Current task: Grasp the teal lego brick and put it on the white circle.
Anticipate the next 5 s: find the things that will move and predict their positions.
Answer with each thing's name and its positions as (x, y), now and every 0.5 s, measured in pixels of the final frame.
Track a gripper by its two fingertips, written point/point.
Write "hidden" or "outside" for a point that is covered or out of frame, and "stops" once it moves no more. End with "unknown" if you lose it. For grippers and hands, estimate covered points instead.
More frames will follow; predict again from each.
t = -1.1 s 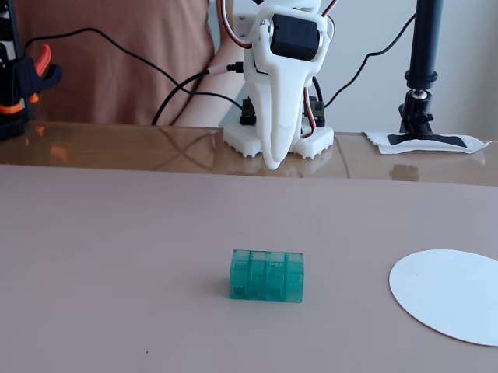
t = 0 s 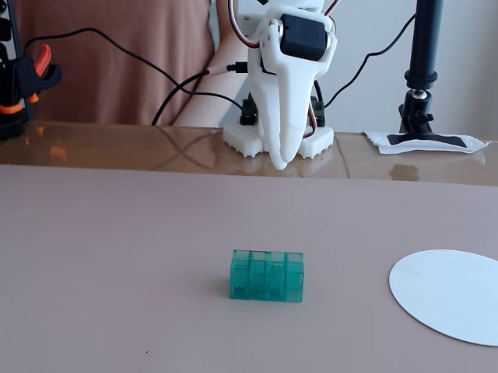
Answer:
teal lego brick: (267, 276) (267, 276) (267, 276) (267, 276) (266, 275) (265, 274) (262, 244) (337, 137) (443, 68) (451, 219) (452, 280)
white robot gripper: (280, 169)/(286, 162) (280, 169)/(286, 162) (281, 169)/(287, 162) (278, 123)/(282, 115) (266, 182)/(276, 187) (255, 241)/(270, 258) (246, 246)/(264, 270) (319, 141)/(347, 157) (423, 76)/(465, 85) (435, 216)/(480, 236) (442, 222)/(494, 232)

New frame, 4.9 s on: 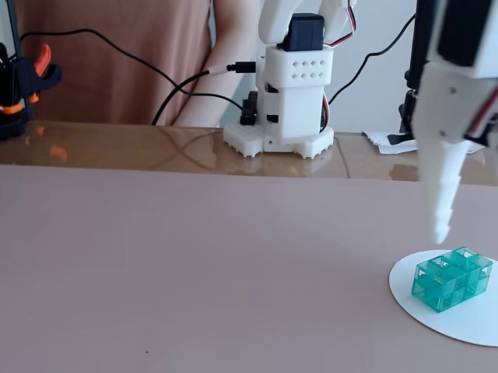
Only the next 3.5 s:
white robot gripper: (439, 242)/(496, 253) (453, 145)/(477, 145) outside (279, 16)/(282, 11) (281, 75)/(286, 65) (286, 120)/(290, 112) (284, 149)/(289, 141) (282, 169)/(287, 161)

